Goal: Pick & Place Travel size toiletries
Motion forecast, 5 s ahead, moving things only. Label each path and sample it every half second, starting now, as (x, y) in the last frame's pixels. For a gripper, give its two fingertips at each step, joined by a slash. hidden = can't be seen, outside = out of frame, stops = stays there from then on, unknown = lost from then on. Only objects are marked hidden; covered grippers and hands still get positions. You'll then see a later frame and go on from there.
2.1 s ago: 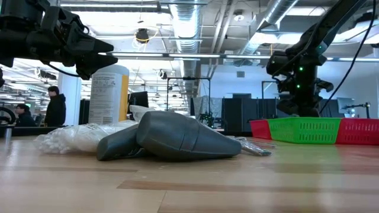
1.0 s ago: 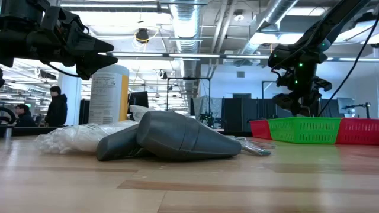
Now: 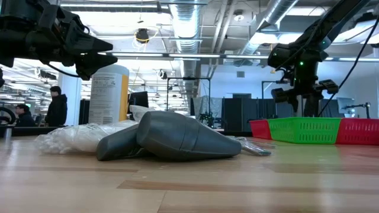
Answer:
clear Vanity Pack pouch: (154, 122) (154, 122) (154, 122) (154, 122) (154, 123) (156, 121) (160, 106) (163, 74) (171, 61) (184, 47) (209, 38)
robot's left gripper: (117, 59)/(113, 47) (117, 86)/(111, 75) (134, 97)/(125, 94) (145, 103)/(139, 107) (143, 107)/(138, 110) (142, 116)/(140, 118) (146, 93)/(146, 93) (150, 54)/(150, 54) (162, 46)/(162, 46) (173, 32)/(173, 32) (200, 21)/(200, 21)
robot's right gripper: (296, 112)/(306, 111) (279, 109)/(287, 108) (274, 108)/(281, 107) (273, 108)/(280, 106) (271, 107)/(278, 106) (267, 105)/(274, 104) (267, 105)/(273, 104) (249, 98)/(255, 98) (230, 84)/(234, 86) (228, 45)/(230, 49) (229, 41)/(230, 45)

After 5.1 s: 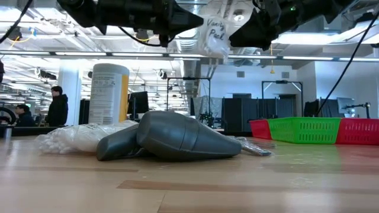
clear Vanity Pack pouch: (214, 37) (219, 45) (216, 45) (215, 46) (222, 46) (238, 53) (250, 69) (265, 92) (268, 106) (267, 115) (267, 120)
robot's left gripper: (203, 21)/(203, 21) (205, 31)/(205, 31) (204, 32)/(204, 32) (204, 32)/(204, 32) (204, 32)/(204, 32) (205, 31)/(205, 29) (205, 28)/(206, 27) stops
robot's right gripper: (229, 41)/(230, 45) (232, 36)/(232, 41) (235, 28)/(234, 33) (225, 35)/(225, 37) (230, 31)/(230, 31) (247, 42)/(247, 42) (256, 66)/(256, 66) (270, 81)/(270, 81) (270, 100)/(270, 100) (269, 112)/(269, 112) (268, 115)/(268, 115)

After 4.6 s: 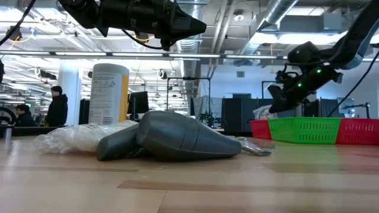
clear Vanity Pack pouch: (267, 117) (266, 120) (266, 120) (267, 120) (271, 121) (274, 122) stops
robot's left gripper: (205, 28)/(206, 26) (205, 28)/(206, 27) (205, 28)/(206, 27) (205, 28)/(206, 27) (205, 28)/(206, 27) (205, 28)/(206, 27) (205, 29)/(206, 27) (201, 46)/(201, 44) (157, 91)/(155, 89) (109, 118)/(100, 118) (97, 122)/(78, 128)
robot's right gripper: (269, 113)/(269, 113) (268, 117)/(268, 117) (269, 117)/(271, 117) (269, 113)/(271, 113) (271, 112)/(274, 111) (267, 110)/(274, 109) (250, 94)/(256, 95) (239, 83)/(242, 85) stops

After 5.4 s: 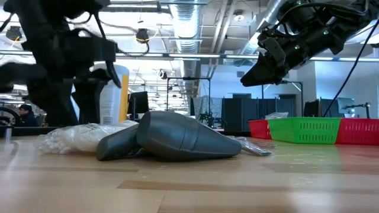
clear Vanity Pack pouch: (117, 131) (120, 133) (126, 134) (138, 123) (156, 98) (171, 77) (184, 65) (196, 53) (200, 51) (198, 55) (199, 58)
robot's left gripper: (98, 128)/(81, 135) (104, 135)/(95, 142) (114, 130)/(108, 135) (113, 132)/(113, 132) (135, 99)/(135, 99) (148, 64)/(148, 64) (166, 50)/(166, 50) (174, 43)/(174, 43) (176, 42)/(176, 42) (173, 46)/(173, 46) (173, 47)/(173, 47)
robot's right gripper: (240, 82)/(242, 85) (240, 83)/(242, 85) (241, 83)/(242, 86) (242, 85)/(243, 87) (241, 83)/(242, 86) (237, 63)/(237, 66) (235, 45)/(233, 50) (228, 36)/(227, 41) (201, 29)/(200, 33) (203, 34)/(203, 34) (206, 44)/(206, 44)

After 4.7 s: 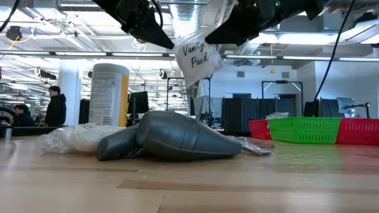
clear Vanity Pack pouch: (197, 57) (200, 59) (210, 57) (225, 63) (240, 69) (255, 77) (271, 95) (268, 104) (264, 112) (261, 118) (262, 120)
robot's left gripper: (173, 47)/(173, 47) (173, 46)/(173, 46) (172, 42)/(172, 42) (168, 33)/(168, 33) (160, 54)/(160, 54) (165, 48)/(165, 48) (166, 46)/(166, 46) stops
robot's right gripper: (206, 42)/(206, 42) (209, 42)/(209, 42) (217, 41)/(217, 41) (218, 56)/(218, 56) (234, 50)/(234, 50) (260, 64)/(260, 64) (272, 82)/(272, 82) (268, 95)/(268, 95) (265, 105)/(265, 105) (263, 116)/(263, 116) (264, 118)/(264, 118)

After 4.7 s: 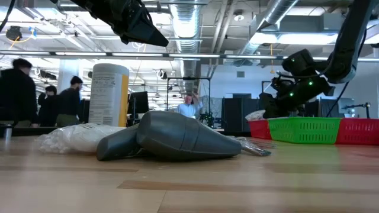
clear Vanity Pack pouch: (261, 120) (263, 120) (266, 120) (268, 120) stops
clear bag of cotton swabs and pads: (83, 139) (83, 139) (83, 139) (83, 139) (83, 139) (83, 139) (83, 139) (83, 139) (84, 139) (86, 136) (88, 132)
robot's left gripper: (167, 44)/(167, 44) (167, 44)/(167, 44) (167, 44)/(167, 44) (168, 43)/(168, 43) (169, 41)/(169, 41) (161, 36)/(161, 35) (119, 91)/(118, 81) (92, 117)/(94, 105) (73, 141)/(77, 128) (78, 152)/(81, 139) (78, 146)/(78, 146)
robot's right gripper: (263, 118)/(263, 118) (266, 119)/(267, 119) (267, 120)/(272, 120) (281, 114)/(285, 114) (277, 105)/(281, 105) (264, 89)/(267, 90) (258, 80)/(261, 82) stops

